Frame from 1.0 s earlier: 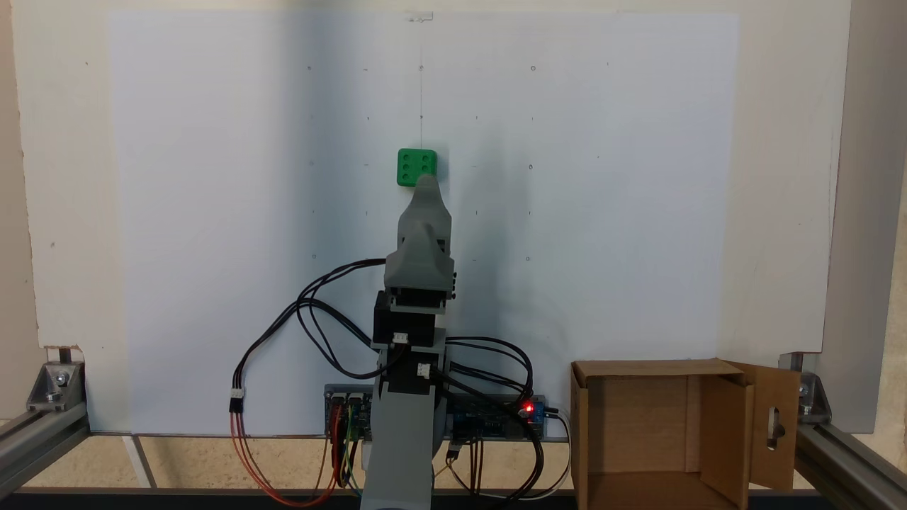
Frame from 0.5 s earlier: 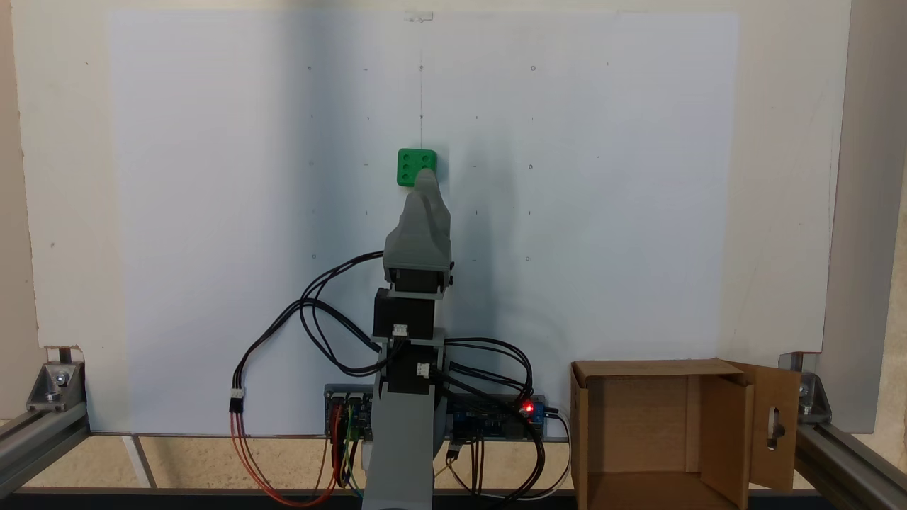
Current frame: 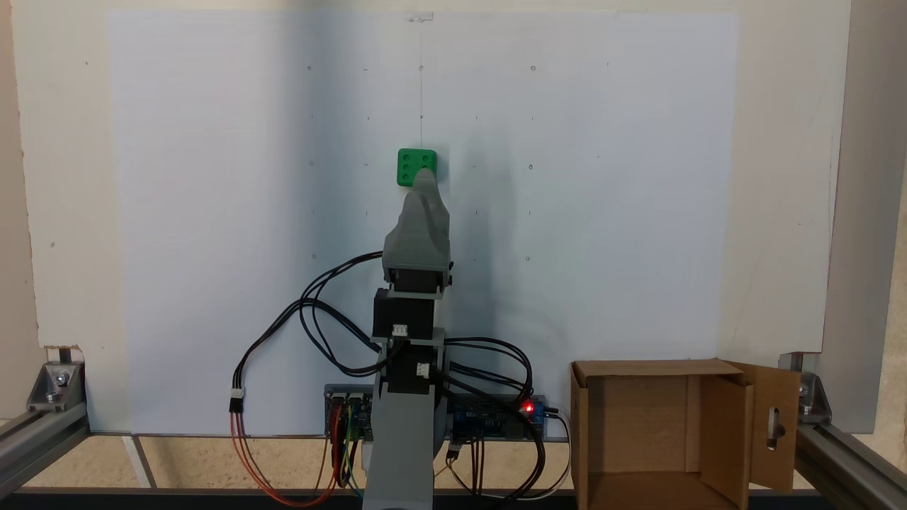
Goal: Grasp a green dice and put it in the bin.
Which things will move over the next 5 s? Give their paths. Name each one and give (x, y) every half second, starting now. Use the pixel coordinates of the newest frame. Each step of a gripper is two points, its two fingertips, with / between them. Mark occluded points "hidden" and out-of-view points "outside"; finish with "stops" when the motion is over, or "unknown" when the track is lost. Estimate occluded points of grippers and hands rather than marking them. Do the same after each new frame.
gripper: (406, 247)/(417, 214) (404, 243)/(415, 209) (412, 155)/(421, 162) (417, 128)/(419, 162) (428, 143)/(419, 198) (434, 102)/(424, 161) (424, 94)/(417, 153) (407, 104)/(404, 162) (409, 98)/(406, 154) (412, 97)/(409, 152) (418, 93)/(414, 147)

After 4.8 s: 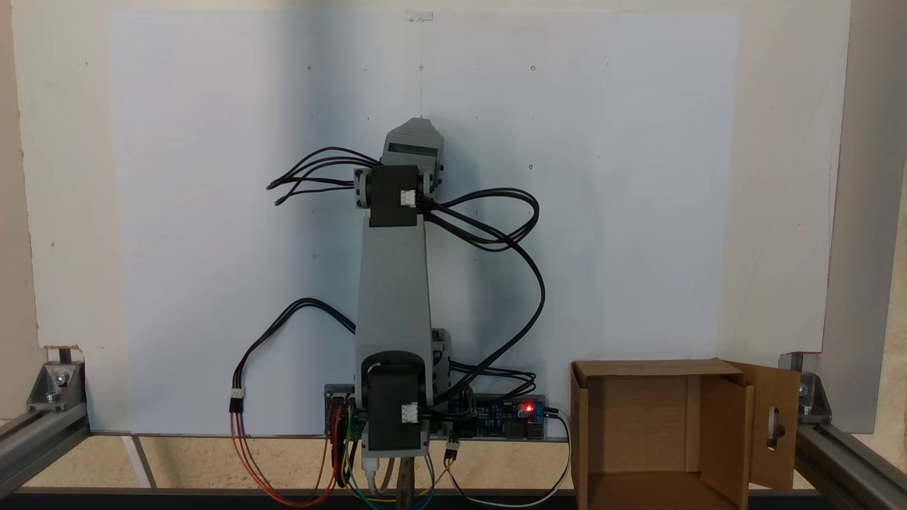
green dice: hidden hidden hidden hidden (554, 258) (663, 388) (657, 422) (667, 415) stops
gripper: (415, 94)/(412, 148) (422, 98)/(417, 148) (416, 127)/(414, 153) (413, 127)/(410, 148) (650, 199)/(631, 210) (773, 435)/(739, 432) (726, 444)/(690, 443) (845, 422)/(768, 400) (546, 122)/(521, 151) (393, 125)/(398, 134) (408, 163)/(411, 144)

